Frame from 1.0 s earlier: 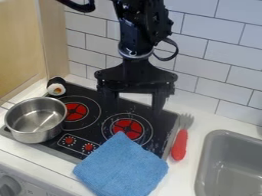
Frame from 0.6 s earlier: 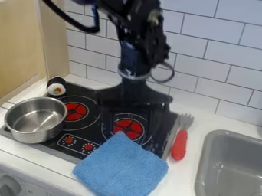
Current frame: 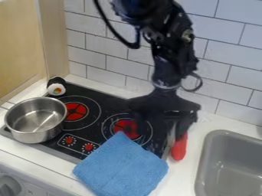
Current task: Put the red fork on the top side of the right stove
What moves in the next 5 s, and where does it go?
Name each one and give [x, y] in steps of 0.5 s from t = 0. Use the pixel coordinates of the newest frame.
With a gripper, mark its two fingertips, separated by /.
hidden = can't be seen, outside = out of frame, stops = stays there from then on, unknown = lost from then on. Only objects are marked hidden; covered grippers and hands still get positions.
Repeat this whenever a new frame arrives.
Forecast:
fork with red handle: [182, 137] [182, 137] [188, 137] [199, 138] [199, 142] [184, 140] [171, 131] [158, 121] [143, 105] [129, 94] [129, 108]
black robot gripper: [140, 134]/[179, 140] [164, 142]/[200, 148] [181, 144]/[214, 150] [192, 145]/[213, 150] [191, 149]/[203, 152] [177, 146]/[187, 147] [165, 136]/[175, 137] [153, 126]/[163, 126] [140, 111]/[149, 109] [131, 101]/[137, 96] [131, 115]/[137, 109]

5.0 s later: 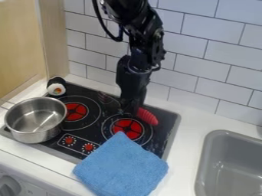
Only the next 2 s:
fork with red handle: [129, 108] [133, 105] stops
black robot gripper: [131, 115]/[137, 109] [134, 113]/[140, 105] [133, 116]/[142, 103] [125, 113]/[139, 93] [114, 104]/[132, 78]

